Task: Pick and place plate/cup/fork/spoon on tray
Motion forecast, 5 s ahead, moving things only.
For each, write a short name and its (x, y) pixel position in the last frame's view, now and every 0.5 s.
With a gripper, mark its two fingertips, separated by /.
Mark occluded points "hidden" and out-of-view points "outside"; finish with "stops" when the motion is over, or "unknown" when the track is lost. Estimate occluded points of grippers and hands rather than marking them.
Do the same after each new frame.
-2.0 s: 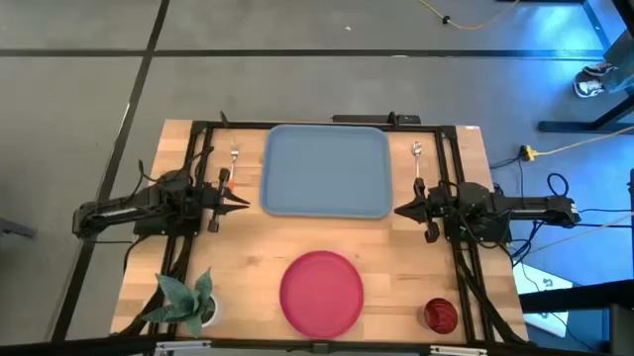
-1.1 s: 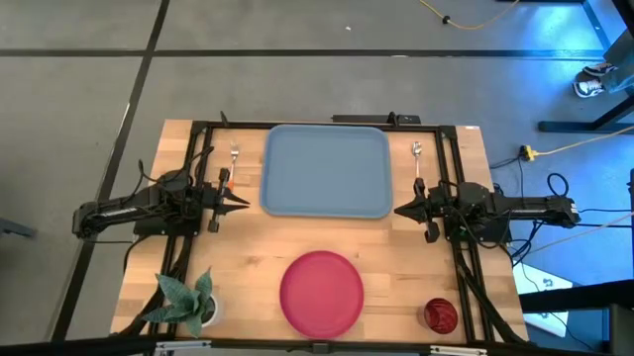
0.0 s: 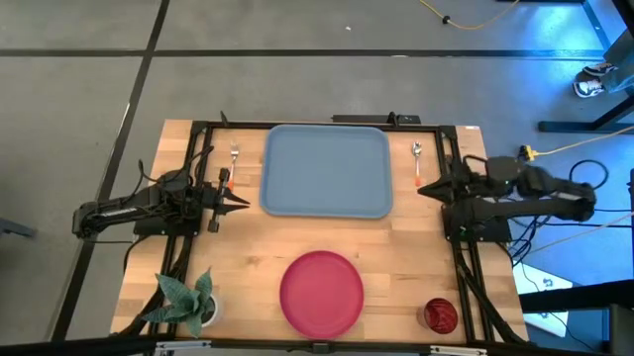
robot's left gripper: (250, 205)/(249, 207) (250, 203)/(249, 205) (249, 202)/(248, 204) (243, 198)/(243, 200) (248, 190)/(247, 192) (248, 190)/(247, 192) (248, 191)/(247, 193) (244, 201)/(243, 202) stops
robot's right gripper: (417, 192)/(417, 192) (435, 234)/(435, 234) (424, 243)/(424, 243) (412, 240)/(412, 240) (407, 231)/(407, 230) (400, 227)/(401, 223) (374, 235)/(376, 231) (339, 254)/(341, 250) (337, 256)/(339, 252) stops

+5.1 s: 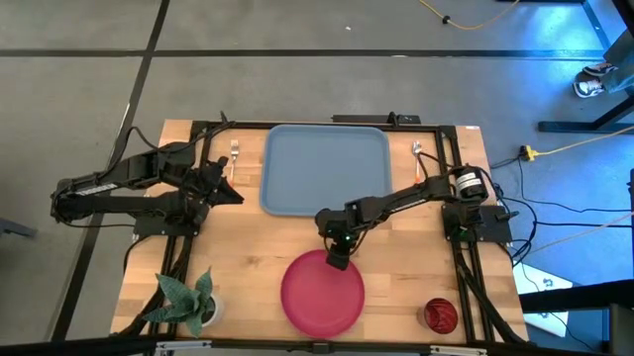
pink plate: (322, 294) (318, 292) (311, 254) (310, 207) (319, 179) stops
robot's left gripper: (244, 200)/(243, 202) (244, 200)/(243, 202) (245, 197)/(244, 199) (247, 189)/(247, 191) (251, 177)/(250, 179) (250, 174)/(250, 176) stops
robot's right gripper: (334, 257)/(336, 254) (330, 254)/(330, 253) (330, 222)/(331, 222) (334, 178)/(334, 178) (344, 152)/(345, 152) (351, 157)/(354, 156) (351, 155)/(354, 154) (373, 144)/(377, 141) (400, 161)/(405, 160) (411, 169)/(415, 168) (413, 166)/(417, 165)

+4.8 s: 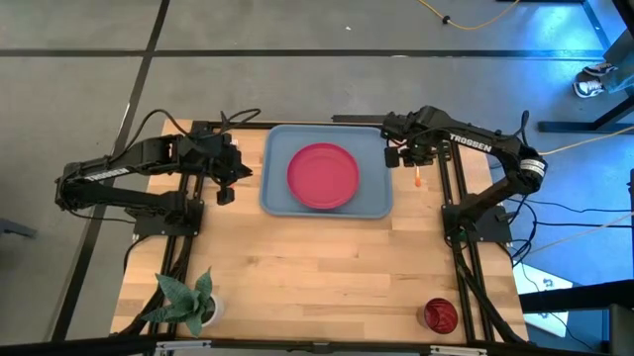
robot's left gripper: (252, 172)/(252, 174) (252, 169)/(252, 171) (252, 168)/(252, 170) (255, 168)/(256, 170) (262, 164)/(262, 166) (265, 156)/(266, 158) stops
robot's right gripper: (413, 165)/(418, 165) (409, 174)/(413, 172) (405, 160)/(409, 160) (410, 152)/(414, 152) (415, 163)/(419, 163) (414, 163)/(419, 164) (417, 161)/(421, 162) (415, 165)/(419, 166) (416, 163)/(420, 163) (417, 164)/(418, 164) (414, 164)/(414, 164)

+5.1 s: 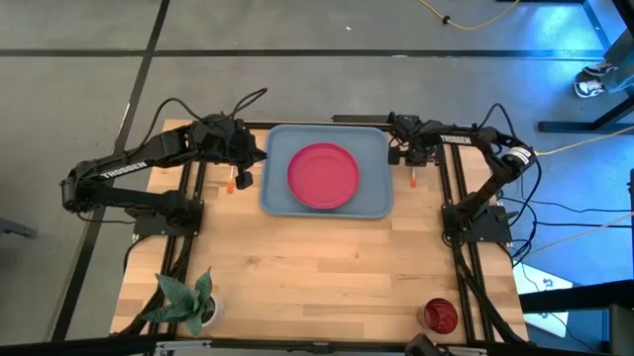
spoon with orange handle: (413, 165) (407, 163) hidden hidden hidden hidden hidden hidden (369, 171) stops
robot's right gripper: (413, 165)/(414, 165) (408, 167)/(408, 167) (395, 154)/(395, 154) (380, 163)/(380, 163) (375, 170)/(375, 170) (367, 169)/(367, 169) (371, 168)/(371, 168) (371, 164)/(371, 164) (370, 169)/(370, 169) stops

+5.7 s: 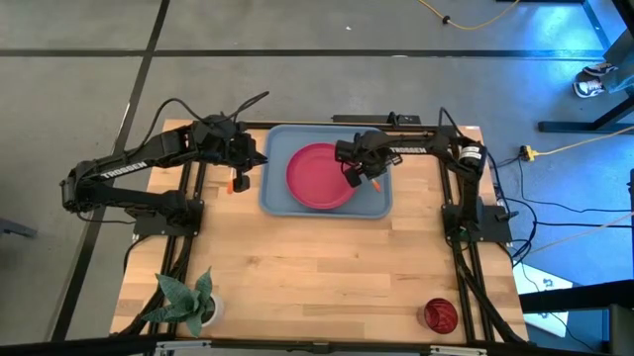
robot's right gripper: (376, 173)/(376, 173) (381, 183)/(381, 183) (379, 185)/(379, 185) (374, 187)/(374, 187) (370, 192)/(370, 192) (374, 190)/(374, 190) (371, 195)/(371, 195) (373, 197)/(373, 197) (370, 196)/(370, 196) (370, 197)/(370, 197) (365, 197)/(365, 197)

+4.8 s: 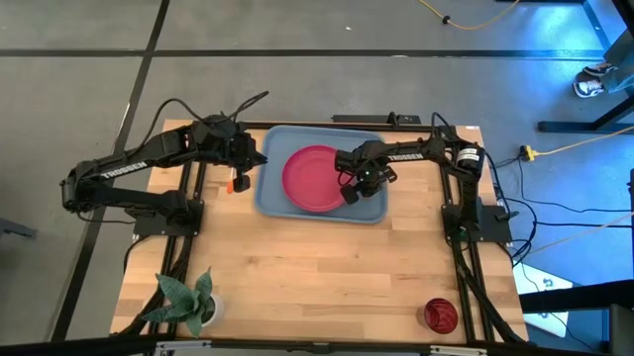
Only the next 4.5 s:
robot's right gripper: (368, 196)/(368, 196) (368, 193)/(369, 193) (372, 188)/(372, 188) (369, 191)/(369, 191) (369, 195)/(369, 195) (367, 196)/(367, 196) (362, 197)/(362, 197) (360, 198)/(360, 198) (355, 195)/(355, 195) (345, 171)/(345, 171)

